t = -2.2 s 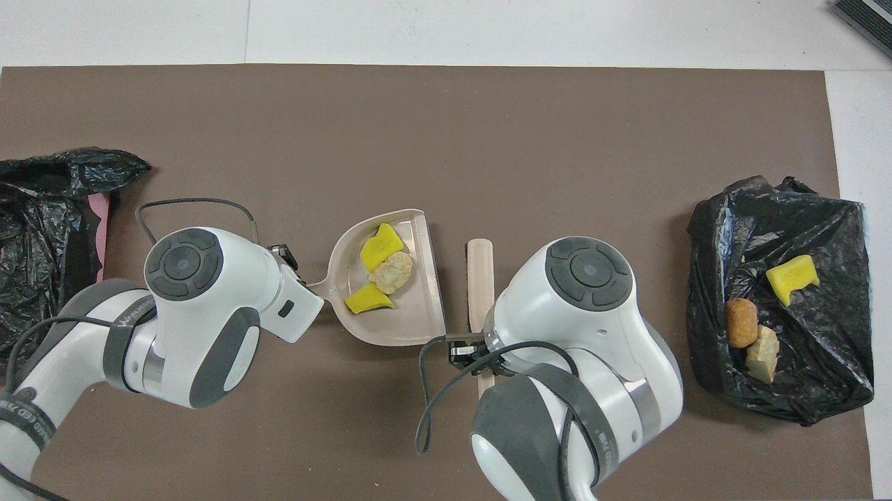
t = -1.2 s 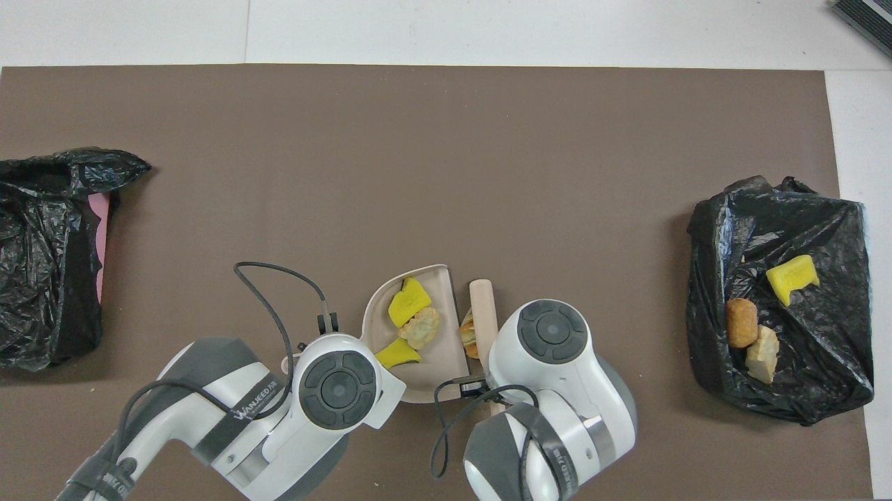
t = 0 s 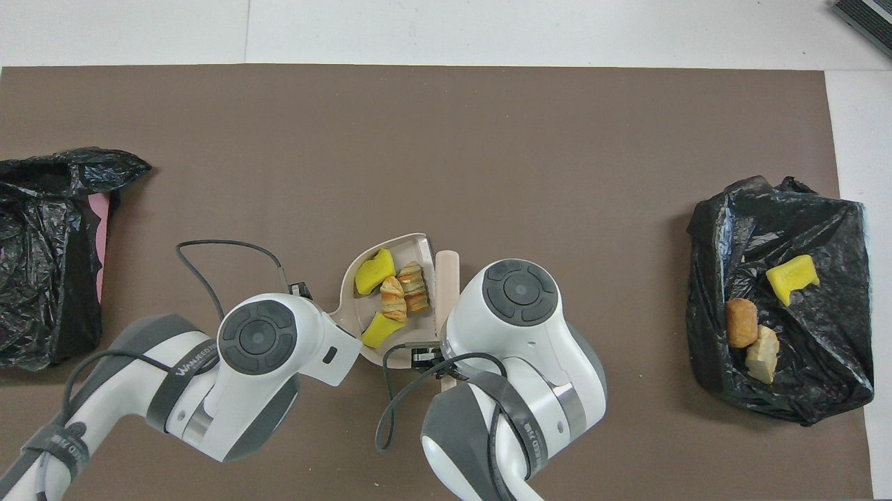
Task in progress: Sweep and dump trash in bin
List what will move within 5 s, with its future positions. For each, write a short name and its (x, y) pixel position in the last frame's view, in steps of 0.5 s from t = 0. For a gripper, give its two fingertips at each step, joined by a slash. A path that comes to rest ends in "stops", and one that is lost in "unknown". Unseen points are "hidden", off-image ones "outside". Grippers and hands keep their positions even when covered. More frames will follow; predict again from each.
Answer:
beige dustpan: (376, 303) (306, 229) (217, 200) (117, 212) (41, 224) (8, 242) hidden hidden hidden (31, 255) (116, 247)
beige hand brush: (449, 328) (471, 375) (447, 438) (454, 447) stops
yellow sponge chunk: (374, 271) (299, 193) (216, 161) (118, 171) (42, 181) hidden hidden hidden hidden hidden hidden
yellow sponge wedge: (381, 328) (306, 257) (217, 230) (114, 244) (36, 256) hidden hidden hidden hidden hidden hidden
pale bread piece: (393, 296) (317, 220) (227, 190) (124, 203) (45, 214) hidden hidden hidden (1, 260) hidden hidden
striped croissant piece: (414, 287) (342, 211) (259, 182) (160, 194) (65, 207) (2, 225) (9, 246) (17, 249) (25, 249) (25, 249) hidden
robot's left gripper: (300, 309)/(296, 292) (229, 258)/(225, 239) (125, 228)/(122, 208) outside outside outside outside outside outside outside (26, 299)/(12, 280)
robot's right gripper: (469, 377)/(453, 377) (482, 417)/(466, 417) (460, 493)/(444, 494) outside outside outside (464, 452)/(433, 450) (574, 361)/(511, 345) (691, 301)/(616, 292) (758, 258)/(678, 244) (797, 277)/(717, 260)

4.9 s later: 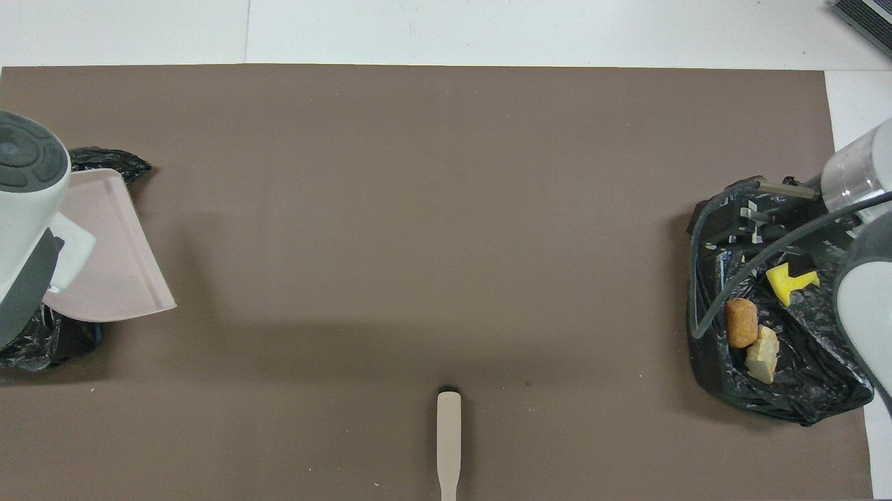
beige dustpan: (92, 250) (174, 237) (205, 227) (332, 225) (405, 235) (426, 240) (439, 244) stops
robot's left gripper: outside (109, 305)/(89, 294) (211, 292)/(189, 286) (315, 295)/(295, 290) (413, 297)/(395, 295) (442, 290)/(412, 292) (411, 242)/(358, 252) (328, 204)/(270, 211) (228, 196)/(168, 196) (131, 204)/(68, 203) (109, 212)/(40, 211)
robot's right gripper: (793, 270)/(712, 254) (806, 279)/(727, 263) (809, 277)/(730, 261) (826, 269)/(745, 252) (828, 269)/(746, 252) (828, 269)/(746, 252) (829, 269)/(748, 252) (830, 269)/(748, 252) (831, 269)/(750, 252) (832, 269)/(750, 252) (838, 269)/(757, 250)

